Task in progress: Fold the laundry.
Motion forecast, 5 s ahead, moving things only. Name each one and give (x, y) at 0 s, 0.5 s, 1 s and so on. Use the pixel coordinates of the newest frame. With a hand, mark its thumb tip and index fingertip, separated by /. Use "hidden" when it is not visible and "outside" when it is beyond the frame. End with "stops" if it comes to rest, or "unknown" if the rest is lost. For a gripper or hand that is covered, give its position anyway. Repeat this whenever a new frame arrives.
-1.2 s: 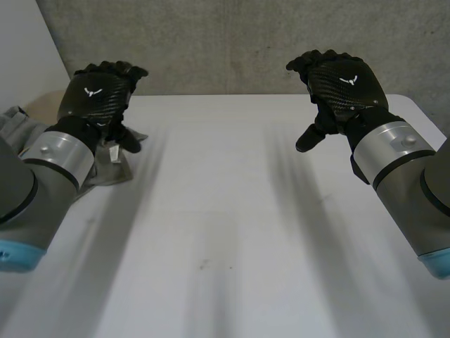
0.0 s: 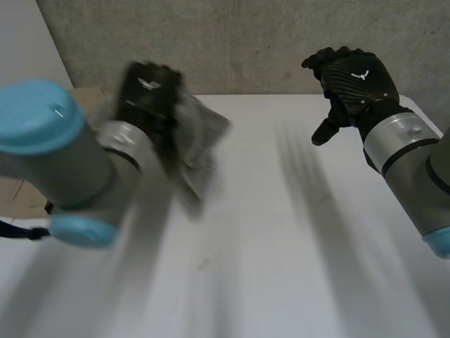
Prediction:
gray towel: (167, 144) (255, 227) (253, 227) (253, 221) (237, 204) (232, 201) (241, 198) (212, 176) (192, 162) (178, 155) (190, 165)
left robot hand: (171, 144)/(178, 106) (198, 206)/(219, 141) (190, 245)/(215, 187) (243, 220)/(266, 192) (223, 183)/(239, 158) (199, 178)/(211, 157) (149, 181)/(156, 165) (157, 112)/(163, 97) (160, 91)/(168, 72) (162, 90)/(173, 67) (158, 118)/(170, 95)
right robot hand: (316, 141)/(304, 65) (323, 168)/(304, 101) (322, 254)/(290, 194) (346, 251)/(316, 190) (336, 239)/(308, 186) (294, 215)/(281, 188) (356, 191)/(339, 175) (335, 119)/(312, 84) (285, 143)/(267, 110) (231, 201)/(221, 176) (236, 220)/(227, 201)

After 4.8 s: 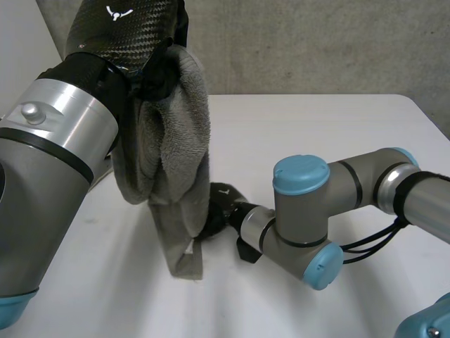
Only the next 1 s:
gray towel: (169, 151) (221, 186) (238, 126)
left robot hand: (163, 90)/(176, 63) (151, 161)/(160, 141) (148, 103)/(154, 86)
right robot hand: (198, 235)/(193, 215) (293, 198)/(276, 180) (329, 104)/(313, 84)

